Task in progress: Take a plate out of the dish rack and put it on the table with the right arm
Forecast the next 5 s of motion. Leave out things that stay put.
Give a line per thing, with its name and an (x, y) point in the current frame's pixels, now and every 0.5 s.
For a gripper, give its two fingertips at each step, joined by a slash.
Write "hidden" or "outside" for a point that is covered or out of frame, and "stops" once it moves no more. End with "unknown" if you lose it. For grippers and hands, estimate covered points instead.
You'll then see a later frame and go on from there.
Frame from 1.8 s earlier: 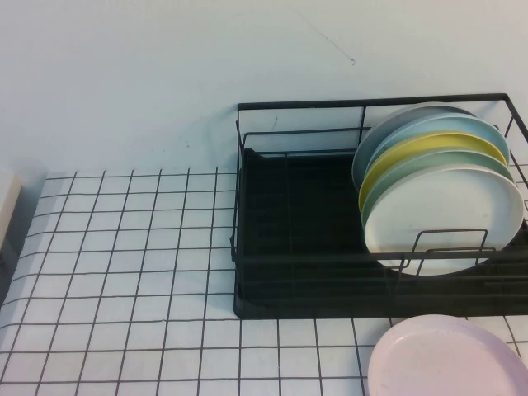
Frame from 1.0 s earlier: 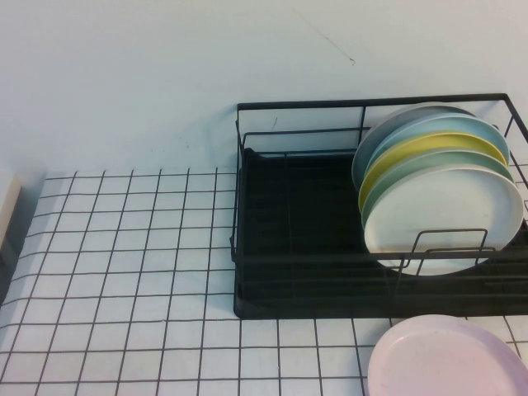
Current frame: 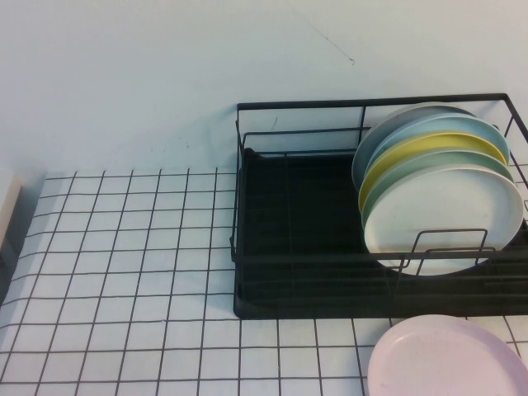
white plate: (444, 219) (444, 219) (444, 219) (444, 219) (444, 219) (444, 219) (442, 218) (440, 198) (448, 130) (465, 129) (508, 352)
robot gripper: outside outside outside outside outside (479, 183)/(500, 154) (479, 180)/(494, 161) (486, 160)/(494, 151) (499, 120)/(505, 116) outside outside

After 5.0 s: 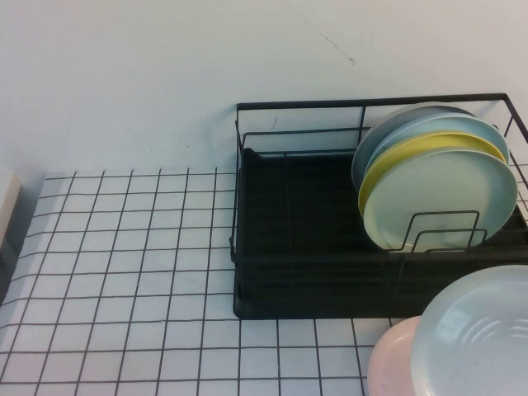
white plate: (510, 351) (481, 369) (458, 373) (453, 381) (452, 383) (452, 383) (450, 373) (448, 364) stops
robot gripper: outside outside (516, 345)/(521, 354) (518, 331)/(526, 351) (498, 355)/(509, 369) (471, 389)/(487, 391) (461, 394)/(477, 394) (454, 394)/(471, 394) (447, 394)/(467, 392) outside outside

